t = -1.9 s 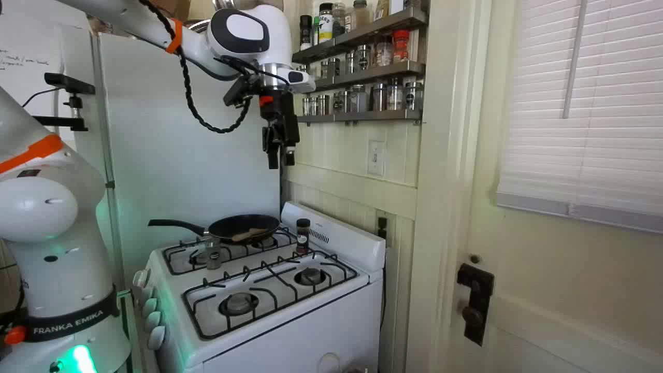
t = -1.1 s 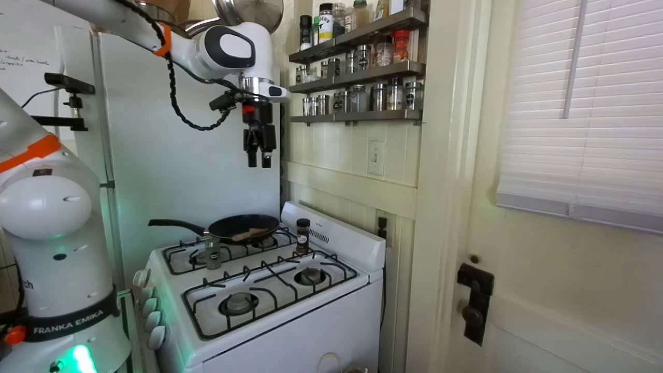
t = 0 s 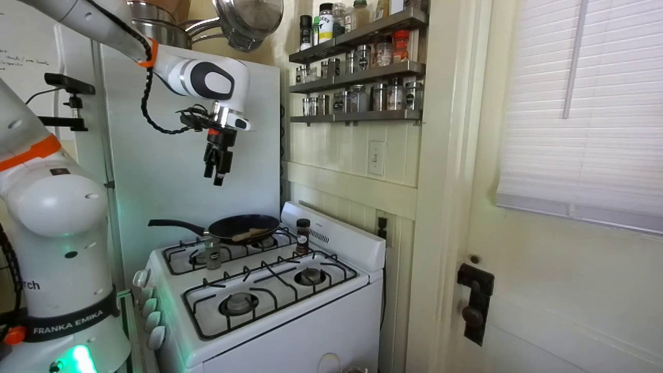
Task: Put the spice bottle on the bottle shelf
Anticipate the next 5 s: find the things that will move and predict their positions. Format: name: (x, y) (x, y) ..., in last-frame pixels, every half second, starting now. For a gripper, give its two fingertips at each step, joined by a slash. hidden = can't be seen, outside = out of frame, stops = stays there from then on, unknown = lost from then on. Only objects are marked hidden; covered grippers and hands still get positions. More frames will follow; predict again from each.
glass spice bottle with silver lid: (212, 252) (212, 252) (212, 252) (212, 252) (212, 252) (212, 252) (212, 252) (212, 252) (210, 251) (199, 240) (199, 226)
gripper: (218, 186)/(209, 179) (213, 206)/(206, 197) (210, 216)/(207, 208) (208, 223)/(205, 214) (207, 235)/(204, 226) (212, 245)/(209, 236) (217, 248)/(214, 238) (216, 250)/(214, 244) (214, 250)/(213, 245) (200, 237)/(200, 232) (197, 218)/(201, 216)

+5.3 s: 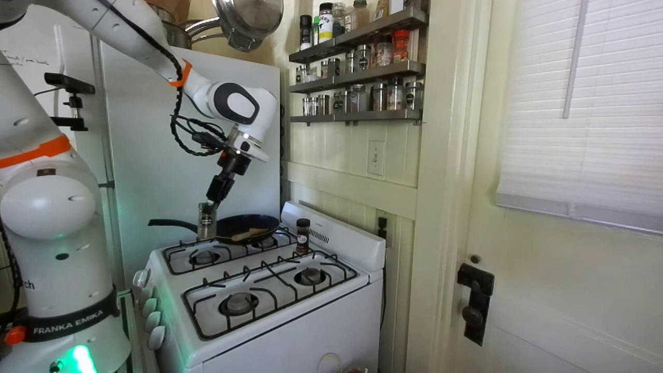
glass spice bottle with silver lid: (206, 222) (231, 224) (255, 232) (251, 233) (242, 234) (232, 235) (235, 236) (249, 238) (253, 240) (254, 242) (255, 248)
wooden spatula: (248, 234) (248, 234) (248, 234) (248, 234) (244, 234) (238, 234) stops
gripper: (206, 214)/(211, 213) (230, 216)/(233, 215) (254, 227)/(255, 223) (253, 230)/(252, 225) (238, 228)/(237, 222) (223, 227)/(221, 221) (234, 233)/(232, 228) (254, 236)/(250, 231) (255, 235)/(250, 230) (257, 240)/(251, 234) (259, 246)/(252, 240)

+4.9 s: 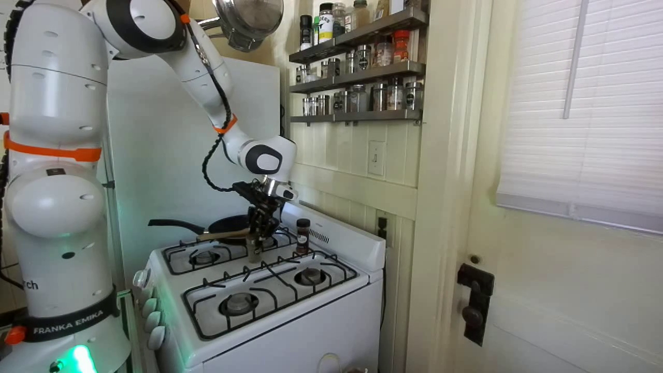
gripper: (258, 246)/(251, 239) (262, 247)/(254, 241) (268, 245)/(254, 236) (266, 238)/(251, 228) (247, 227)/(238, 219) (244, 229)/(239, 222) (247, 230)/(242, 223) (248, 241)/(241, 232) (250, 249)/(241, 241) (256, 249)/(245, 241) (259, 250)/(248, 242)

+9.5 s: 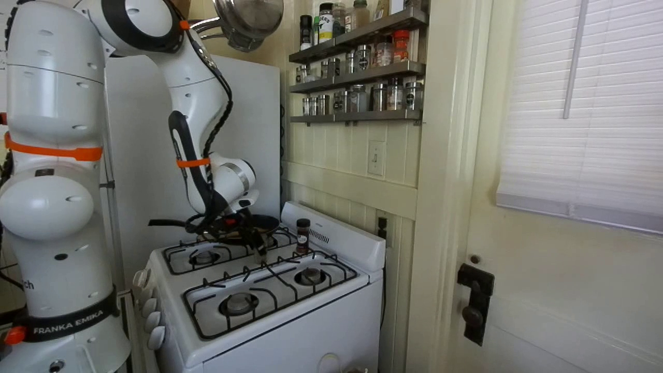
glass spice bottle with silver lid: (260, 249) (262, 246) (265, 244) (269, 220) (267, 200) (262, 190) (266, 184) (284, 140) (293, 122) (303, 117) (311, 111)
gripper: (264, 253)/(255, 248) (264, 254)/(258, 250) (268, 250)/(262, 247) (270, 224)/(266, 220) (268, 207)/(263, 202) (264, 198)/(258, 194) (271, 190)/(263, 187) (290, 142)/(281, 142) (300, 126)/(290, 127) (314, 119)/(305, 121) (317, 112)/(308, 115)

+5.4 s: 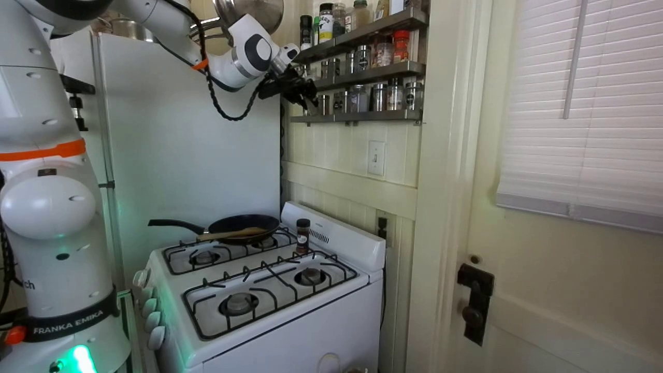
glass spice bottle with silver lid: (310, 104) (315, 104) (318, 104) (321, 104) stops
gripper: (317, 105)/(308, 108) (322, 103)/(313, 107) (322, 101)/(314, 106) (325, 102)/(317, 107) (329, 103)/(321, 108) (330, 108)/(322, 112) stops

